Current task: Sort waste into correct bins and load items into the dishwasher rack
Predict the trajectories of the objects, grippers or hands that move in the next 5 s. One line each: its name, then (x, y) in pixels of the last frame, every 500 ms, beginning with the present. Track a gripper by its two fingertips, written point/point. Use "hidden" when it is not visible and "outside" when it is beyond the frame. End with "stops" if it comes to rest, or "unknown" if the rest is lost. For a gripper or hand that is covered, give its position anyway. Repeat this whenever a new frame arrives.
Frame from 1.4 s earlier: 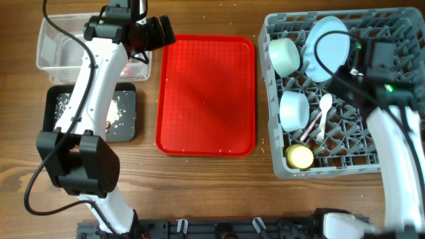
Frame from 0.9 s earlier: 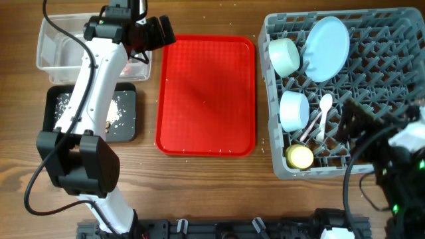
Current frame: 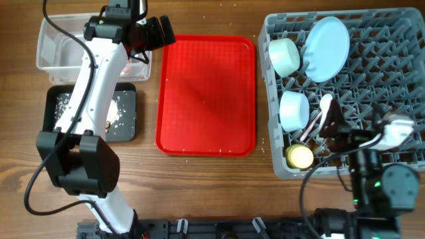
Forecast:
robot's left gripper: (141, 45)/(172, 34) (141, 45)/(172, 34) (141, 45)/(172, 34) (141, 45)/(172, 34) (147, 44)/(178, 35) (148, 23)/(181, 15) (94, 81)/(126, 70) (91, 121)/(126, 115) (99, 127)/(135, 126) stops
robot's right gripper: (332, 100)/(372, 104) (314, 116)/(349, 118) (312, 119)/(345, 122) stops

